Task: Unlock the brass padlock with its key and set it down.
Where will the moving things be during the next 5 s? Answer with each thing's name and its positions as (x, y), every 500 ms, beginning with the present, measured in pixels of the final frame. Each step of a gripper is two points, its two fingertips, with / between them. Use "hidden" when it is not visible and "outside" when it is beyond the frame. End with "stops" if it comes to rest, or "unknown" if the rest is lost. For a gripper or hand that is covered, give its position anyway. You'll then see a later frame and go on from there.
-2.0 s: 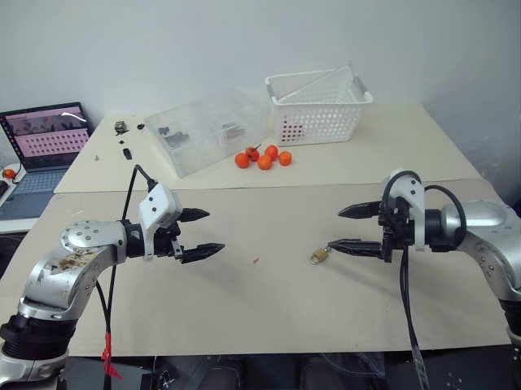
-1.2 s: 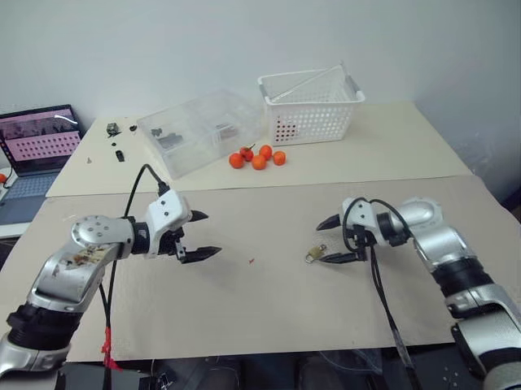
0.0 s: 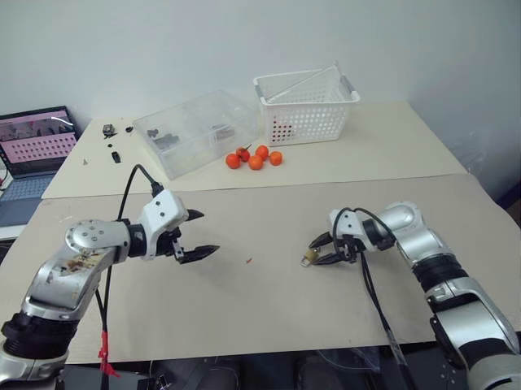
brass padlock: (309, 258) (265, 247) (248, 253) (248, 251) (249, 250) (249, 250) (248, 250) (248, 250) (250, 251) (252, 247) (272, 220)
small silver key: (317, 250) (274, 240) hidden (260, 249) (262, 249) (262, 249) (261, 249) (260, 249) (262, 250) (263, 247) (282, 225)
left gripper: (204, 214)/(220, 246) (205, 213)/(221, 244) (203, 216)/(219, 246) (205, 219)/(220, 250) (224, 223)/(235, 255) (245, 224)/(253, 255) (254, 229)/(259, 260) (251, 231)/(257, 261) (254, 242)/(257, 256) (256, 241)/(259, 252) (278, 216)/(278, 227)
right gripper: (309, 247)/(312, 262) (266, 237)/(267, 253) (252, 245)/(249, 258) (277, 242)/(272, 265) (306, 243)/(301, 272) (323, 244)/(315, 271) (330, 241)/(318, 266) (330, 237)/(316, 261) (330, 234)/(316, 258) (326, 229)/(315, 257) (306, 241)/(313, 205)

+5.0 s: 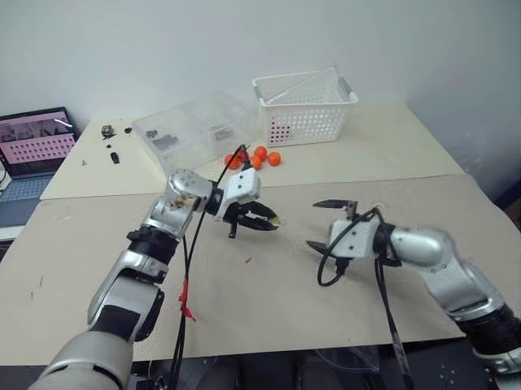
brass padlock: (272, 220) (283, 232) (282, 234) (280, 236) (279, 238) (281, 238) (281, 236) (281, 223) (283, 221) (281, 226) (282, 230)
small silver key: (282, 225) (294, 236) (293, 239) (292, 242) (291, 245) (291, 244) (292, 241) (293, 228) (294, 224) (293, 228) (294, 233)
left gripper: (278, 216)/(278, 227) (291, 228)/(288, 241) (289, 231)/(286, 243) (288, 233)/(284, 245) (287, 235)/(282, 247) (288, 235)/(284, 247) (288, 233)/(284, 244) (289, 219)/(285, 231) (290, 217)/(287, 229) (287, 223)/(286, 234) (287, 227)/(286, 238)
right gripper: (306, 241)/(313, 205) (292, 254)/(297, 219) (293, 253)/(296, 226) (293, 251)/(295, 233) (293, 250)/(295, 239) (291, 248)/(293, 235) (291, 243)/(292, 237) (291, 229)/(293, 225) (293, 230)/(297, 218) (295, 246)/(298, 228) (294, 253)/(296, 233)

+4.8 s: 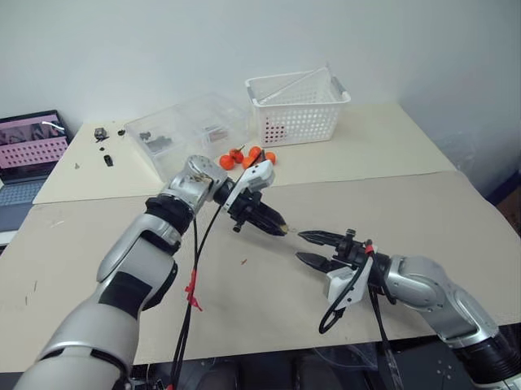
brass padlock: (281, 227) (284, 233) (287, 238) (287, 238) (286, 237) (283, 237) (284, 232) (286, 230) (284, 228) (282, 219) (284, 210)
small silver key: (292, 230) (295, 236) (299, 243) hidden hidden hidden hidden hidden hidden hidden hidden
left gripper: (286, 225)/(285, 236) (290, 230)/(287, 241) (294, 235)/(290, 247) (293, 234)/(289, 246) (291, 233)/(288, 245) (302, 210)/(299, 228) (286, 200)/(284, 215) (274, 210)/(274, 216) (280, 216)/(279, 219) stops
right gripper: (296, 254)/(297, 234) (292, 252)/(294, 231) (289, 249)/(291, 228) (288, 247)/(289, 231) (288, 243)/(287, 234) (287, 242)/(287, 234) (290, 237)/(291, 229) (291, 235)/(293, 226) (289, 234)/(291, 224) (288, 224)/(290, 214) (289, 215)/(292, 206)

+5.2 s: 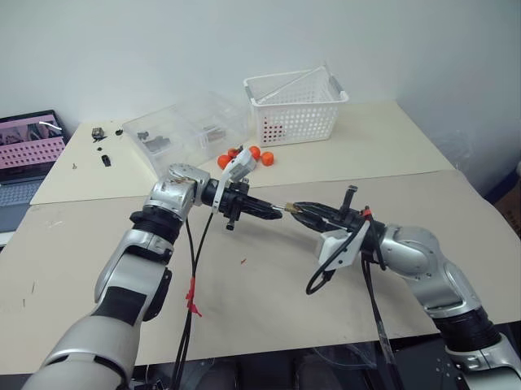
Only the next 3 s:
brass padlock: (286, 208) (290, 215) (280, 231) (270, 239) (264, 241) (268, 243) (269, 244)
left gripper: (282, 214)/(282, 217) (259, 213)/(259, 226) (246, 210)/(243, 241) (245, 210)/(243, 245) (242, 212)/(239, 248) (241, 214)/(237, 250) (242, 203)/(243, 238)
right gripper: (291, 213)/(293, 204) (296, 220)/(299, 210) (286, 234)/(286, 225) (277, 241)/(274, 233) (269, 243)/(266, 235) (287, 241)/(277, 221) (327, 248)/(332, 216)

